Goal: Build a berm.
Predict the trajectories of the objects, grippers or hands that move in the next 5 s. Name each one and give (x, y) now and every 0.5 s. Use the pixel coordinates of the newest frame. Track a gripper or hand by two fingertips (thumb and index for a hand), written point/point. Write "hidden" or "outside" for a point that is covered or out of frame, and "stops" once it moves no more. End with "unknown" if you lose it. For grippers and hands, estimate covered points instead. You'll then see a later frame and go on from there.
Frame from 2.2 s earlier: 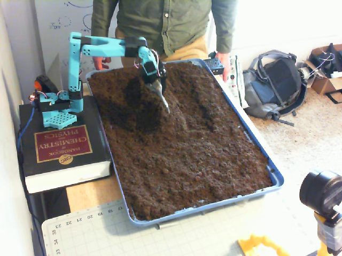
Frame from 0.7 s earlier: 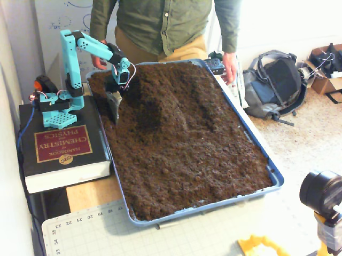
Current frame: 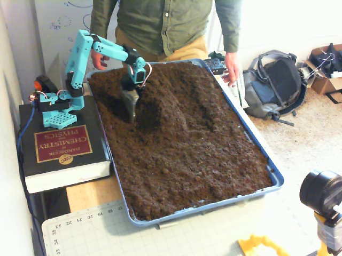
metal scraper blade: (131, 103) (141, 95) (147, 89) (153, 75) (138, 77) (120, 75) (114, 89) (120, 87) (128, 88) (136, 89) (143, 84)
robot gripper: (130, 103)/(134, 103) (141, 95)/(145, 95) (147, 90)/(151, 89) (153, 76)/(157, 75) (138, 77)/(142, 76) (120, 75)/(123, 75) (113, 89)/(117, 89) (119, 88)/(123, 88) (127, 89)/(131, 89) (136, 90)/(139, 89) (143, 86)/(147, 85)
hand on the right: (224, 76)/(230, 85) (224, 74)/(227, 83) (223, 73)/(226, 82) (221, 71)/(225, 80) (223, 70)/(225, 79) (224, 66)/(227, 75) (223, 70)/(226, 79) stops

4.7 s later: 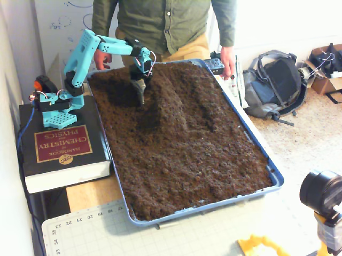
metal scraper blade: (139, 89) (145, 82) (154, 70) (150, 68) (158, 69) (183, 61) (177, 58) (175, 63) (177, 71) (189, 69) (186, 79)
robot gripper: (139, 90)/(143, 90) (145, 83)/(149, 82) (154, 70)/(157, 69) (150, 68)/(153, 67) (157, 69)/(161, 68) (183, 62)/(186, 59) (175, 57)/(177, 55) (174, 62)/(177, 60) (176, 71)/(179, 69) (186, 69)/(189, 67) (185, 79)/(188, 77)

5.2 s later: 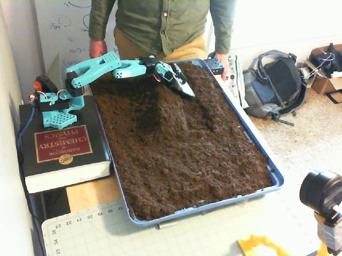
metal scraper blade: (183, 85) (175, 87) (168, 86) (173, 74) (197, 60) (194, 82) (190, 103) (181, 110) (191, 98) (201, 97) (212, 103)
robot gripper: (182, 85)/(185, 83) (174, 87)/(177, 85) (168, 87)/(172, 86) (173, 74)/(176, 73) (194, 59)/(198, 57) (192, 80)/(195, 78) (189, 102)/(192, 100) (180, 110)/(184, 108) (190, 98)/(193, 96) (201, 98)/(204, 96) (212, 106)/(216, 104)

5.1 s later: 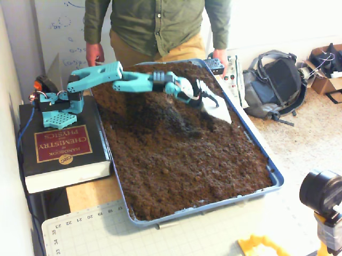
metal scraper blade: (214, 104) (204, 111) (195, 118) (185, 125) (183, 119) (191, 114) (182, 119) (167, 126) (173, 136) (169, 143) (171, 141)
robot gripper: (215, 107)/(219, 106) (205, 113)/(209, 112) (195, 120)/(199, 119) (185, 126)/(189, 125) (183, 120)/(187, 118) (192, 115)/(195, 115) (182, 121)/(185, 122) (168, 130)/(169, 132) (172, 141)/(173, 144) (169, 149)/(169, 152) (170, 147)/(171, 149)
hand on the left: (103, 60)/(96, 70) (103, 60)/(97, 70) (104, 59)/(97, 70) (104, 59)/(98, 70) (106, 59)/(99, 70) (107, 59)/(100, 69) (106, 58)/(100, 69) (106, 58)/(100, 69) (107, 58)/(103, 69) stops

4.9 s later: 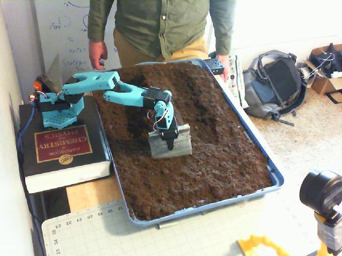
metal scraper blade: (170, 141) (173, 138) (176, 129) (178, 121) (185, 103) (188, 81) (173, 72) (147, 85) (131, 109) (135, 121) (142, 126)
robot gripper: (170, 148)/(170, 150) (173, 143)/(174, 145) (176, 133)/(177, 135) (178, 124)/(180, 126) (185, 107)/(187, 109) (189, 84)/(191, 86) (174, 74)/(177, 74) (147, 86)/(151, 85) (130, 109)/(134, 108) (134, 122)/(138, 121) (142, 126)/(146, 125)

